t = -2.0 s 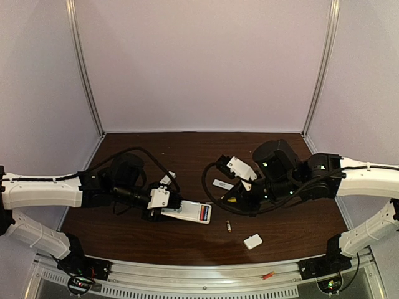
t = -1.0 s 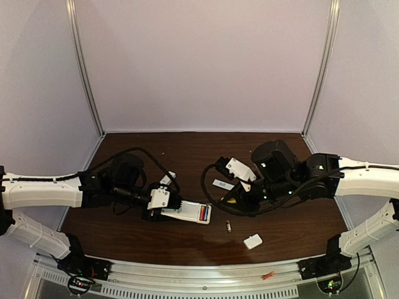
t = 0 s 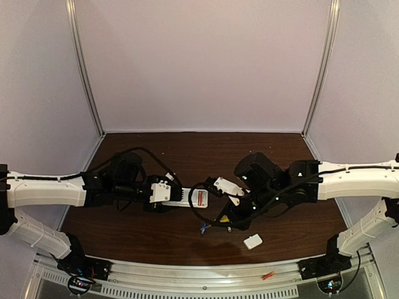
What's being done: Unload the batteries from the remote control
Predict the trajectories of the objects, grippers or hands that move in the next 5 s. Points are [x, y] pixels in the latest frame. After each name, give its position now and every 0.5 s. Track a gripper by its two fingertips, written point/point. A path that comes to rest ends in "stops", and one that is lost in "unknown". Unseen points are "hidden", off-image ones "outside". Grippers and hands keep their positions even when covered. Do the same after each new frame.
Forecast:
wide white remote control: [181, 197] [181, 199] [178, 196] [175, 193] [176, 192] [178, 190] [184, 189] [190, 188] stops
yellow-handled screwdriver: [223, 221] [223, 221] [228, 207] [233, 191] [240, 181] [245, 175] [240, 177] [234, 179] [234, 180] [233, 182] [231, 184]
red-orange battery: [199, 198] [199, 201] [196, 197] [192, 193] [193, 190] [195, 188] [201, 187] [206, 185] [208, 185] [208, 198] [213, 238]
left gripper: [182, 193]/[178, 207] [181, 196]/[178, 209] [177, 193]/[173, 207] [172, 188]/[169, 203] [173, 184]/[172, 202] [174, 180]/[176, 200] [180, 178]/[181, 199] [185, 177]/[187, 198] stops
right gripper: [216, 220]/[219, 225] [216, 220]/[219, 225] [221, 207]/[224, 212] [226, 189]/[228, 195] [233, 179]/[235, 185] [239, 173]/[241, 179] [234, 176]/[236, 181] [229, 178]/[232, 183] [228, 179]/[231, 184] [229, 181]/[231, 186] [227, 182]/[229, 187]

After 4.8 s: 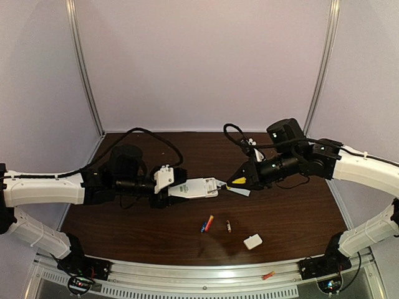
wide white remote control: [192, 189] [192, 190] [191, 189] [185, 171] [177, 174] [171, 188] [172, 199] [173, 209] stops
yellow-handled screwdriver: [231, 184] [231, 185] [232, 185] [239, 167] [257, 160] [274, 161] [278, 167] [273, 170] [243, 185] [223, 194] [221, 209]
red-orange battery: [209, 223] [221, 267] [224, 278] stops
left gripper: [187, 178]/[189, 199] [187, 179]/[188, 201] [186, 177]/[187, 200] [182, 157]/[185, 180] [178, 159]/[179, 182] [174, 172]/[175, 195] [175, 184]/[178, 207] [172, 191]/[177, 215] [161, 195]/[172, 205] [147, 198]/[161, 201] [141, 199]/[155, 201]
right gripper: [227, 182]/[229, 187] [226, 183]/[229, 188] [227, 183]/[229, 188] [233, 166]/[235, 171] [249, 158]/[251, 163] [265, 158]/[267, 163] [269, 165]/[271, 170] [263, 169]/[265, 173] [236, 183]/[239, 188] [218, 193]/[221, 198] [218, 196]/[224, 199]

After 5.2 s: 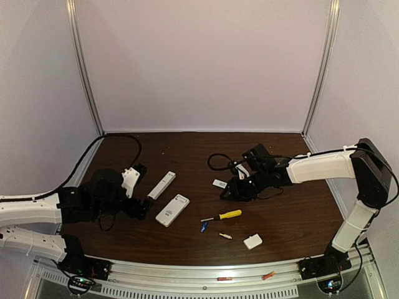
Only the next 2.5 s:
gold and white battery: [226, 236] [220, 247] [216, 258] [214, 261] stops
left gripper: [141, 200]/[153, 201] [141, 194]/[155, 193] [130, 181]/[144, 178] [116, 174]/[129, 170] [111, 173]/[125, 169] [112, 174]/[125, 170]
right gripper: [220, 196]/[228, 199] [233, 184]/[245, 187] [250, 167]/[263, 174] [269, 156]/[280, 167] [281, 149]/[290, 162] [283, 148]/[291, 160]

